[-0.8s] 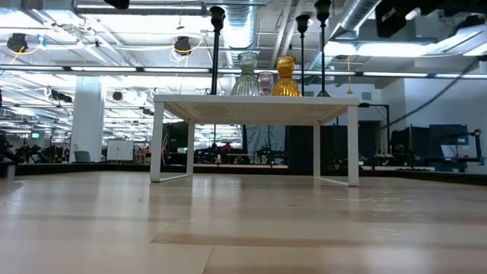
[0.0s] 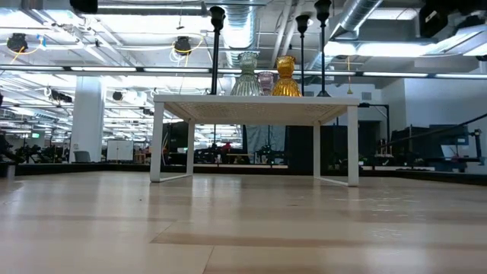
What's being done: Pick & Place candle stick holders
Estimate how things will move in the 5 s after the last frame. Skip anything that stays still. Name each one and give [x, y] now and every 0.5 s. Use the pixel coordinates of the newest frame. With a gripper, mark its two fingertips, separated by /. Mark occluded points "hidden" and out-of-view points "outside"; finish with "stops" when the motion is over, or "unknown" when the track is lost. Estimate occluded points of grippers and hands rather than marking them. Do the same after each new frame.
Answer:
robot's left gripper: outside [115, 4]/[115, 4] [110, 36]/[110, 36] [115, 71]/[115, 70] [114, 82]/[113, 82] stops
robot's right gripper: outside outside [395, 28]/[395, 28] [390, 54]/[390, 54] [389, 66]/[389, 66] stops

